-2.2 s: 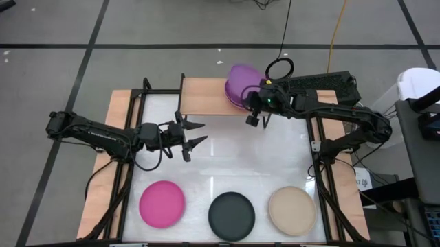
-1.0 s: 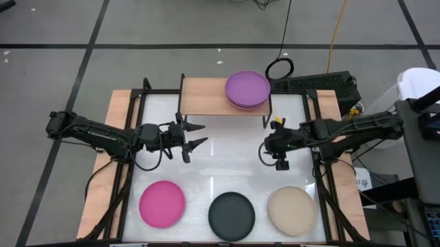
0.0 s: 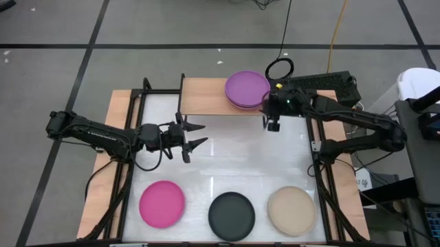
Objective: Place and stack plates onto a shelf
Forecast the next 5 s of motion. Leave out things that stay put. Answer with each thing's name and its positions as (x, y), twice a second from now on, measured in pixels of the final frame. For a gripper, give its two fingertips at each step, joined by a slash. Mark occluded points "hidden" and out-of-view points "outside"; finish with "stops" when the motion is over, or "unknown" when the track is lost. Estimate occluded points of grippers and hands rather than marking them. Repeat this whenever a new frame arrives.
purple plate: (247, 88) (247, 88) (247, 86) (247, 86) (247, 86) (246, 85) (243, 84) stops
robot's right gripper: (259, 110)/(260, 104) (258, 105)/(258, 100) (258, 102)/(258, 102) (252, 101)/(252, 100) (237, 103)/(239, 97) stops

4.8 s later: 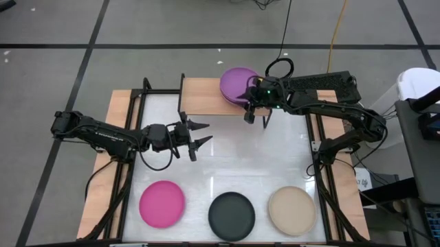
robot's left gripper: (210, 126)/(213, 136) (210, 126)/(213, 136) (210, 126)/(213, 136) (210, 126)/(213, 136) (210, 126)/(213, 136) (210, 129)/(213, 140) (214, 139)/(216, 151) (224, 164)/(223, 175) (222, 186)/(221, 195) (226, 189)/(226, 199) (223, 191)/(224, 201)
robot's right gripper: (235, 102)/(236, 98) (236, 101)/(236, 101) (238, 98)/(238, 98) (244, 94)/(244, 94) (252, 101)/(253, 97) (253, 112)/(253, 108) (254, 139)/(253, 135) (260, 153)/(259, 148) (265, 150)/(265, 146) stops

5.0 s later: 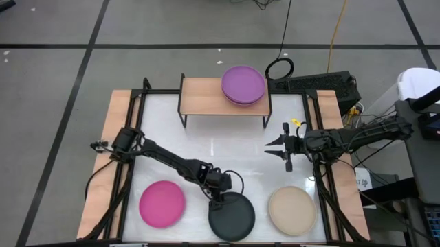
dark gray plate: (232, 216) (221, 170) (211, 123) (203, 98) (201, 94) (202, 97) stops
beige plate: (292, 211) (292, 211) (292, 211) (292, 211) (292, 211) (292, 211) (292, 211) (292, 211) (292, 211) (284, 205) (276, 199)
robot's left gripper: (223, 191)/(224, 201) (224, 191)/(224, 191) (206, 117)/(206, 117) (185, 82)/(185, 82) (186, 83)/(187, 84) (185, 82)/(188, 84) (184, 75)/(188, 78) (202, 91)/(205, 98) (203, 120)/(205, 127) (203, 127)/(205, 134) (203, 127)/(205, 134)
robot's right gripper: (265, 151)/(265, 146) (265, 150)/(265, 145) (265, 150)/(265, 145) (265, 150)/(265, 145) (265, 150)/(265, 145) (265, 150)/(265, 145) (265, 151)/(265, 146) (266, 163)/(265, 158) (278, 183)/(276, 178) (280, 192)/(278, 188) (280, 190)/(280, 189)

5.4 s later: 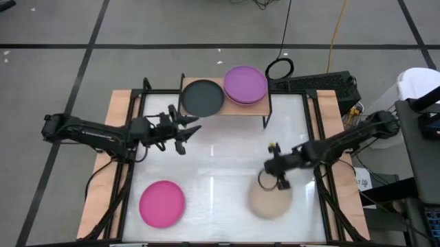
beige plate: (270, 195) (225, 114) (217, 108) (210, 102) (203, 97) stops
pink plate: (162, 204) (162, 204) (162, 204) (162, 204) (162, 204) (162, 204) (162, 204) (166, 205) (184, 198) (192, 168) (197, 134)
robot's left gripper: (200, 120)/(202, 127) (188, 107)/(190, 115) (188, 109)/(191, 117) (189, 110)/(191, 118) (193, 124)/(194, 131) (187, 166)/(187, 172) (179, 182)/(178, 188) (175, 182)/(174, 185) (187, 178)/(187, 178) (204, 136)/(204, 136) (195, 82)/(195, 82)
robot's right gripper: (266, 172)/(266, 172) (237, 96)/(237, 96) (220, 72)/(220, 72) (218, 76)/(219, 75) (225, 88)/(226, 80) (251, 127)/(250, 119) (259, 141)/(259, 133) (259, 139)/(259, 132) (261, 139)/(262, 131) (264, 136)/(265, 129) (264, 136)/(265, 129)

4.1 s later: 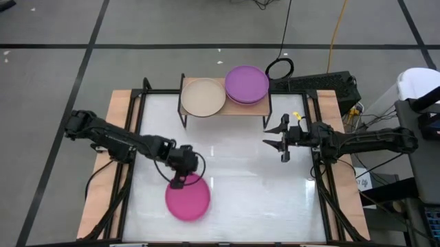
pink plate: (188, 196) (193, 161) (198, 127) (203, 92) (203, 94) stops
robot's left gripper: (191, 174)/(191, 174) (202, 120)/(202, 120) (194, 80)/(194, 80) (190, 78)/(190, 78) (190, 79)/(190, 79) (188, 79)/(190, 81) (184, 65)/(187, 68) (178, 61)/(180, 66) (174, 78)/(176, 83) (173, 95)/(174, 99) (168, 102)/(169, 106)
robot's right gripper: (263, 139)/(263, 132) (264, 136)/(265, 129) (264, 135)/(265, 127) (264, 135)/(265, 127) (263, 135)/(265, 128) (263, 135)/(265, 128) (264, 136)/(265, 129) (271, 134)/(272, 127) (276, 134)/(277, 127) stops

